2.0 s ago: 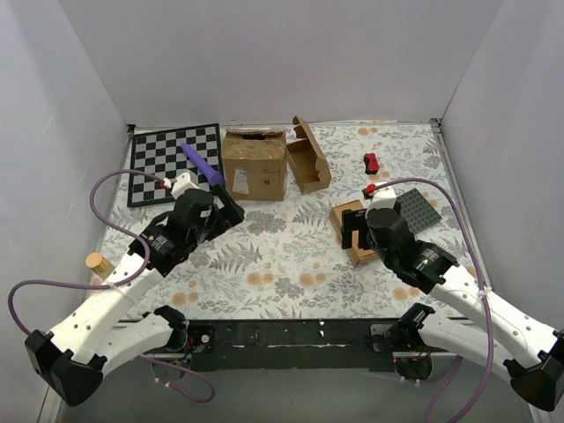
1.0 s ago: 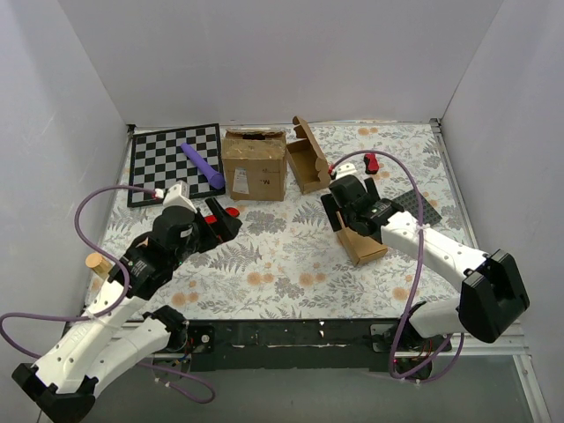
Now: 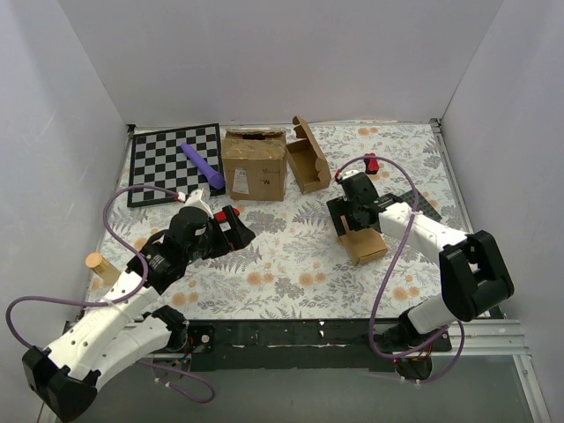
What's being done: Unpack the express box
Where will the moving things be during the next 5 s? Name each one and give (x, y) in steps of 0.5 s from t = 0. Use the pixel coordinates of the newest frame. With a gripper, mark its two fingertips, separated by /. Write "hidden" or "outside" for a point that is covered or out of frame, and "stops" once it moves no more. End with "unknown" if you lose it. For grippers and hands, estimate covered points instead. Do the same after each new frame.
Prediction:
small taped cardboard box: (359, 233) (360, 232) (344, 236) (341, 239) (338, 242) (336, 243) (332, 244) (331, 245) (332, 249) (326, 249) (324, 247)
robot's left gripper: (226, 243)/(254, 233) (228, 243)/(255, 233) (235, 246)/(262, 236) (243, 251)/(269, 240) (284, 260)/(289, 258) (296, 256)/(305, 254) (304, 254)/(315, 251) (291, 243)/(304, 239) (285, 255)/(298, 251) (290, 258)/(304, 254) (289, 241)/(302, 237)
robot's right gripper: (342, 228)/(369, 218) (345, 227)/(360, 222) (333, 227)/(340, 225) (322, 238)/(342, 234) (345, 227)/(355, 226) (343, 230)/(359, 229) (338, 231)/(351, 231) (341, 231)/(353, 232) (337, 238)/(360, 241) (324, 249)/(344, 254) (319, 244)/(340, 248)

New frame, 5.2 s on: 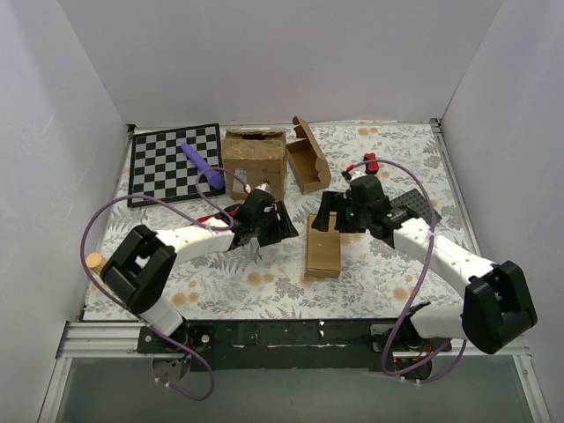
small taped cardboard box: (323, 246) (323, 246) (323, 246) (323, 246) (323, 245) (327, 241) (335, 239) (343, 240) (342, 240) (333, 238) (330, 236)
robot's left gripper: (280, 239)/(297, 233) (261, 248)/(288, 238) (260, 252)/(286, 242) (266, 255)/(289, 246) (267, 259)/(290, 250) (269, 258)/(292, 249) (272, 255)/(296, 246) (289, 251)/(313, 243) (284, 255)/(309, 248) (263, 255)/(290, 248) (248, 251)/(275, 240)
robot's right gripper: (313, 225)/(338, 226) (313, 236)/(342, 233) (315, 238)/(339, 235) (343, 242)/(343, 242) (341, 240)/(341, 240) (345, 240)/(345, 240) (354, 255)/(354, 255) (362, 245)/(362, 245) (347, 262)/(349, 262) (329, 265)/(331, 265) (339, 253)/(339, 253)

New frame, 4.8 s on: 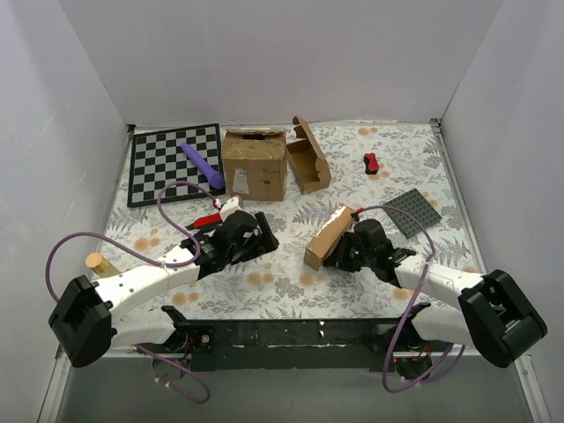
robot's left gripper: (250, 252)/(277, 241) (255, 254)/(281, 247) (270, 271)/(291, 271) (279, 280)/(296, 280) (275, 272)/(295, 271) (271, 254)/(286, 250) (288, 244)/(298, 241) (304, 254)/(314, 253) (300, 256)/(310, 255) (286, 250)/(301, 248) (279, 248)/(295, 245)
robot's right gripper: (325, 262)/(326, 262) (367, 229)/(368, 230) (372, 200)/(375, 201) (349, 202)/(349, 202) (364, 193)/(368, 194) (362, 234)/(362, 234) (351, 224)/(351, 224) (333, 211)/(333, 211) (324, 208)/(324, 208) (342, 215)/(342, 215) (342, 236)/(342, 236)

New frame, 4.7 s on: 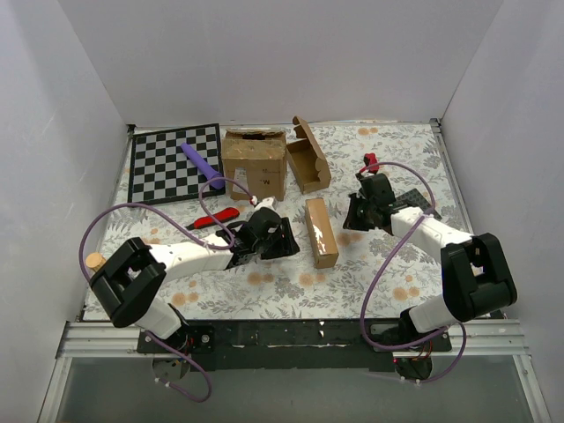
small taped cardboard box: (321, 233) (321, 233) (320, 233) (309, 232) (301, 231) stops
red utility knife: (213, 219) (213, 219) (213, 219) (213, 219) (213, 219) (213, 219) (213, 219) (213, 219) (212, 222) (211, 223) (221, 210)
robot's left gripper: (283, 251)/(298, 248) (277, 250)/(293, 247) (267, 248)/(284, 244) (243, 252)/(263, 244) (203, 246)/(227, 224) (212, 237)/(228, 211) (213, 242)/(228, 216) (205, 237)/(217, 211) (206, 236)/(215, 215) (209, 231)/(212, 224) (218, 207)/(223, 199)
robot's right gripper: (344, 226)/(344, 226) (341, 242)/(341, 242) (337, 253)/(337, 253) (312, 256)/(312, 256) (312, 243)/(321, 242) (326, 254)/(336, 253) (328, 251)/(338, 249) (330, 254)/(340, 252) (332, 255)/(340, 254) (332, 246)/(349, 240) (298, 238)/(314, 227)

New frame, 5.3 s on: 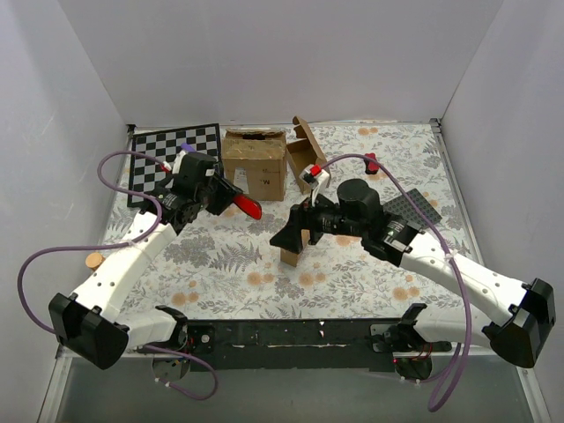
red utility knife: (237, 199) (244, 207) (245, 206) (245, 207) (261, 196) (260, 200) (266, 200) (267, 199) (266, 207) (267, 205) (267, 195)
robot's left gripper: (233, 199)/(239, 191) (241, 206)/(247, 199) (243, 205)/(250, 198) (230, 206)/(250, 187) (217, 199)/(237, 185) (241, 185)/(252, 195) (240, 190)/(250, 199) (252, 189)/(263, 192) (258, 188)/(263, 193) (266, 189)/(267, 190) (266, 183)/(270, 180)
robot's right gripper: (271, 239)/(286, 224) (257, 226)/(277, 213) (254, 220)/(263, 214) (251, 217)/(253, 216) (273, 212)/(273, 212) (269, 213)/(268, 216) (280, 220)/(278, 219) (281, 222)/(279, 220) (281, 226)/(279, 225) (278, 223)/(277, 221) (288, 202)/(312, 186)

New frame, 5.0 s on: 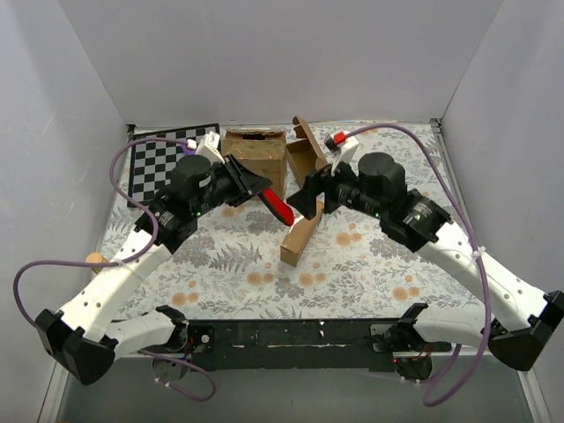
red utility knife: (267, 196) (271, 182) (268, 187) (287, 185) (308, 182) (329, 180) (340, 188) (347, 195) (348, 199) (344, 202) (341, 204)
robot's left gripper: (267, 183)/(270, 181) (261, 171)/(264, 166) (263, 186)/(266, 182) (264, 187)/(267, 183) (263, 190)/(268, 183) (232, 184)/(251, 156) (258, 238)/(286, 231) (277, 228)/(308, 237) (294, 209)/(323, 220) (290, 220)/(317, 230) (294, 228)/(302, 231)
robot's right gripper: (287, 199)/(309, 185) (290, 207)/(316, 186) (275, 204)/(297, 183) (266, 205)/(280, 189) (272, 202)/(277, 195) (306, 191)/(313, 186) (332, 193)/(339, 192) (346, 196)/(353, 195) (348, 206)/(355, 205) (350, 208)/(357, 206) (342, 215)/(348, 211)

